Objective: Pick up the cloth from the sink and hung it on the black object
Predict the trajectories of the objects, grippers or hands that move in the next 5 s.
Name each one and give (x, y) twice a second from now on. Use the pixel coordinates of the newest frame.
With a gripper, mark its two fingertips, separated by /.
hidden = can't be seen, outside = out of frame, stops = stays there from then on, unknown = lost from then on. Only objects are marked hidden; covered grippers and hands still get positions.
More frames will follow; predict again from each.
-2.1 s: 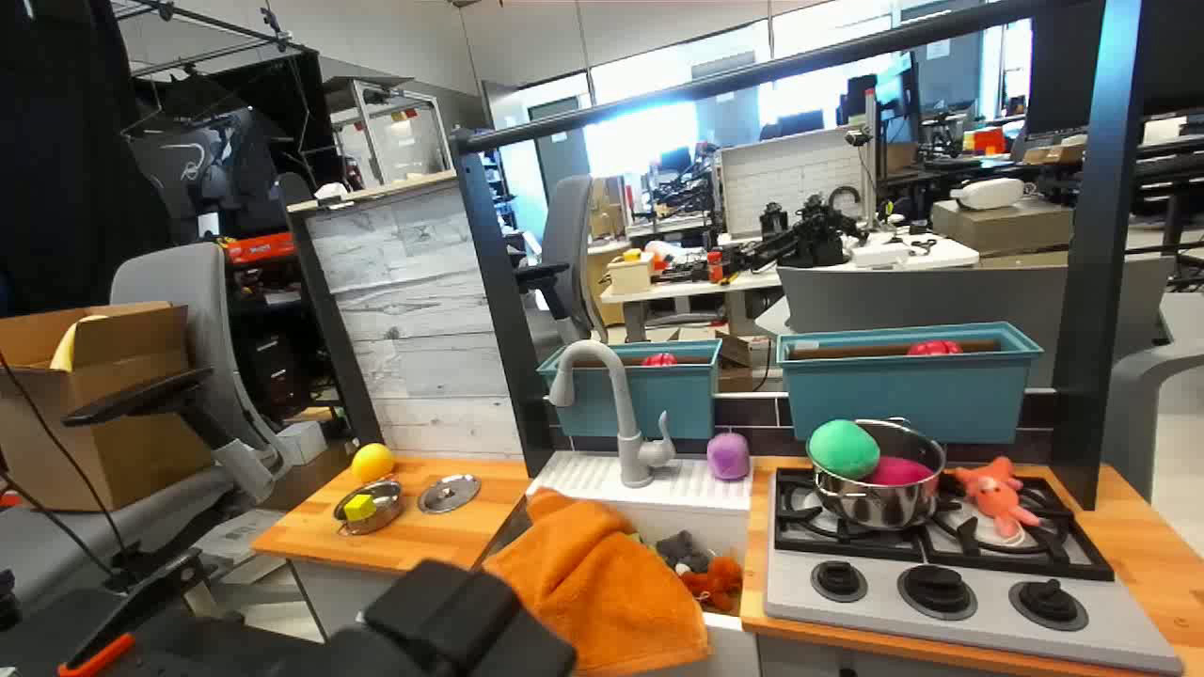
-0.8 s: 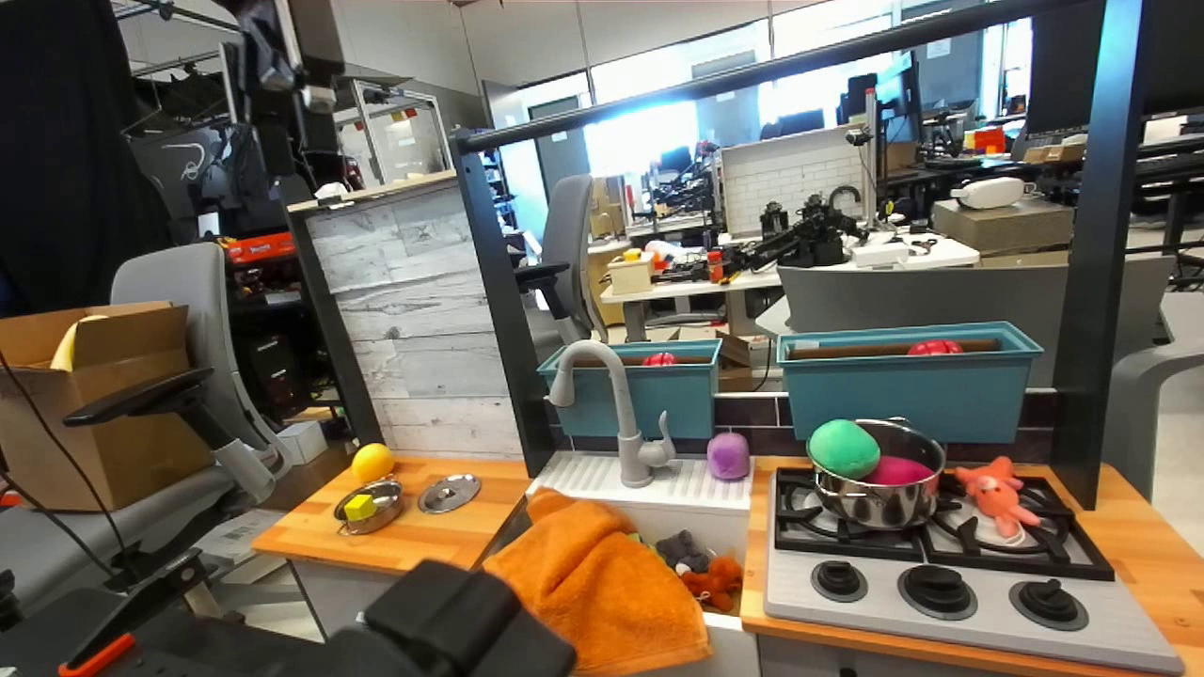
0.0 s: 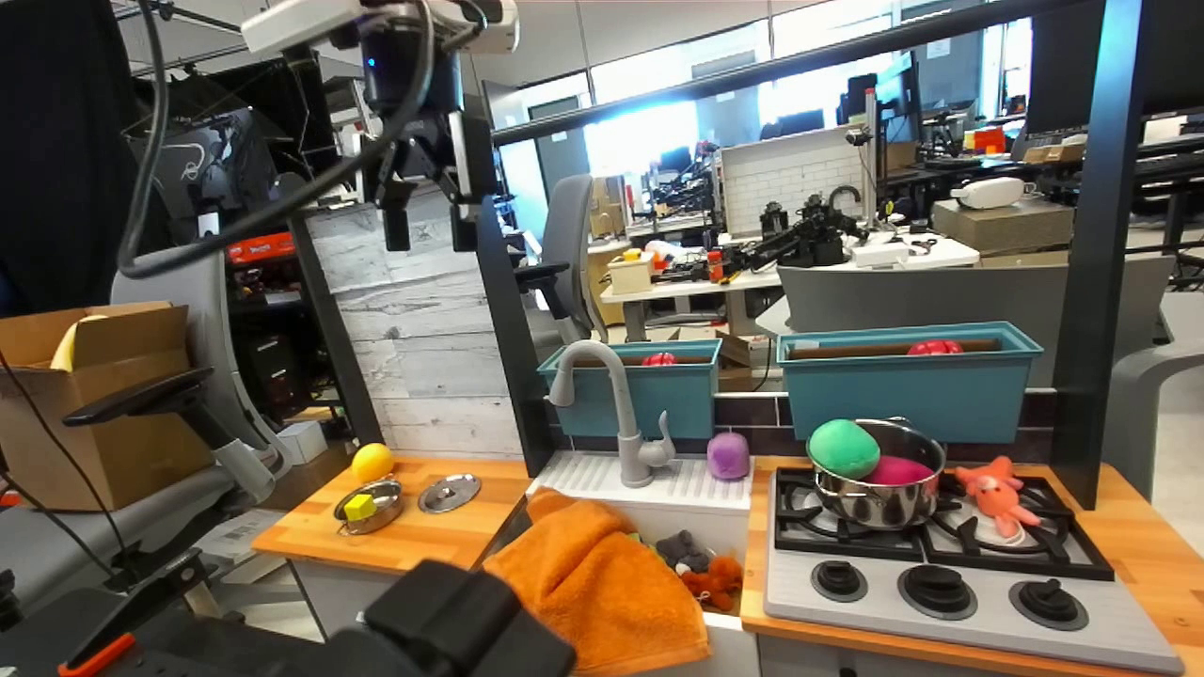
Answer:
orange cloth: (598, 589) (598, 589) (598, 589) (598, 589) (598, 589) (598, 589) (597, 589) (595, 589) (618, 493) (555, 339) (519, 211)
gripper: (466, 252)/(404, 253) (534, 393)/(467, 371) (601, 478)/(536, 449) (600, 491)/(544, 462) (664, 542)/(608, 515) (670, 572)/(614, 543) (657, 577)/(612, 553) (628, 562)/(616, 555) (605, 424)/(603, 423) (537, 267)/(536, 266) (480, 130)/(479, 129)

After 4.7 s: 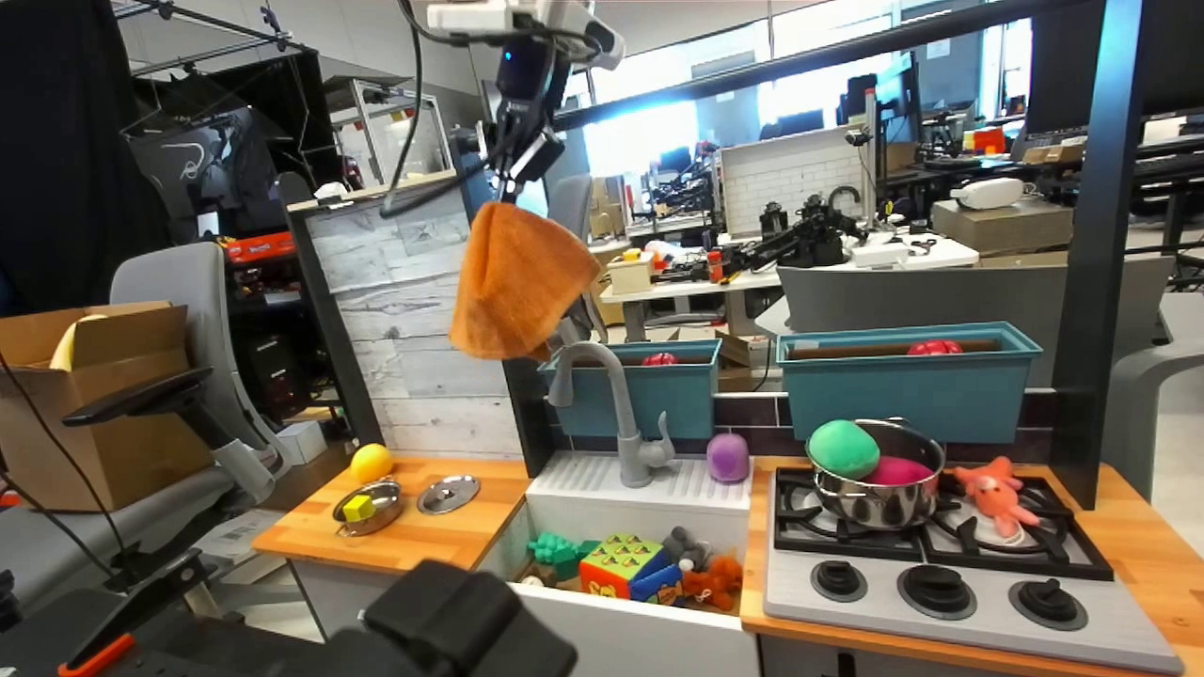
orange cloth: (519, 280) (518, 151) (517, 23) (525, 5) (543, 43) (544, 14) (536, 6) (540, 48) (541, 79) (542, 104) (548, 112)
gripper: (506, 218)/(504, 218) (474, 47)/(473, 47) outside outside outside outside outside outside (543, 33)/(543, 32) (551, 53)/(551, 52) (568, 61)/(568, 59)

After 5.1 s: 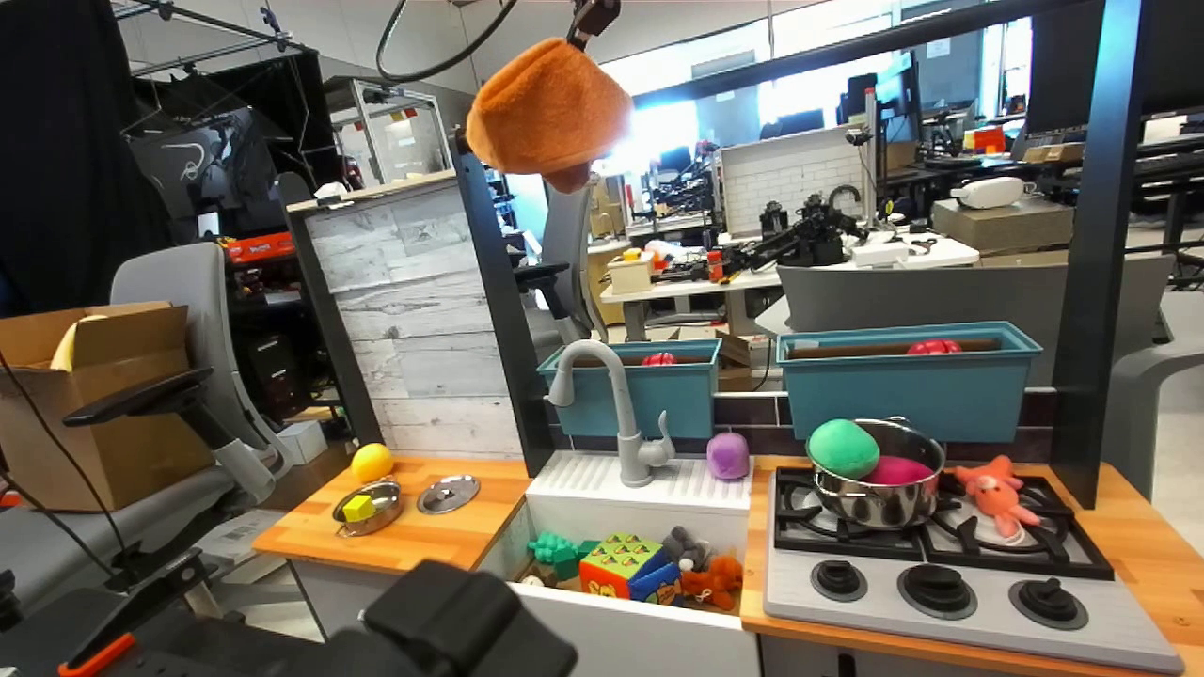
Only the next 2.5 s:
orange cloth: (549, 113) (586, 115) (598, 113) (596, 125) (595, 141) (595, 141)
gripper: (573, 61)/(572, 59) (619, 63)/(619, 62) (638, 62)/(638, 60) (636, 72)/(643, 51) (637, 72)/(649, 34) (637, 71)/(649, 34)

